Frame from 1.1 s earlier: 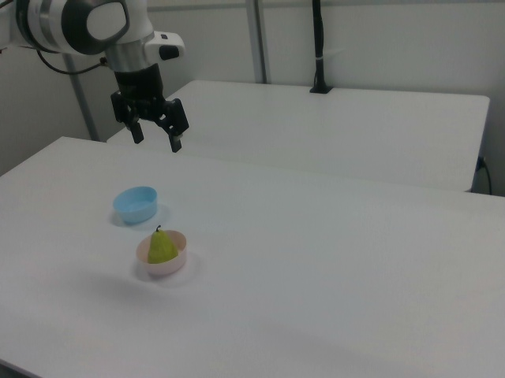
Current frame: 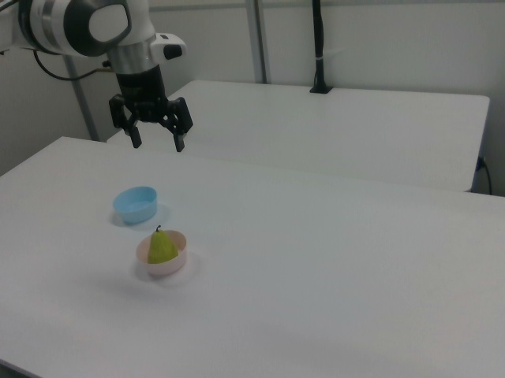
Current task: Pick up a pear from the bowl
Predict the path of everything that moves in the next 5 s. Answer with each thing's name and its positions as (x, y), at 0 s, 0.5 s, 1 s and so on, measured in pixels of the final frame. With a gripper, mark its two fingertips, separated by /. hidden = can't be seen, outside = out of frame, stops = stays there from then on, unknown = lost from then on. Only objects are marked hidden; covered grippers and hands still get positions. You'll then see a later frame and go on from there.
green pear: (163, 248) (163, 248) (162, 248) (161, 248) (160, 249) (155, 229) (148, 196) (178, 180) (230, 188) (287, 222) (295, 238)
gripper: (180, 150)/(141, 146) (190, 181)/(150, 185) (184, 220)/(145, 222) (175, 240)/(139, 238) (172, 246)/(147, 245) (167, 242)/(148, 241) (157, 195)/(137, 193) (170, 164)/(150, 162) (243, 180)/(220, 178) (305, 224)/(283, 222) (317, 262)/(296, 258)

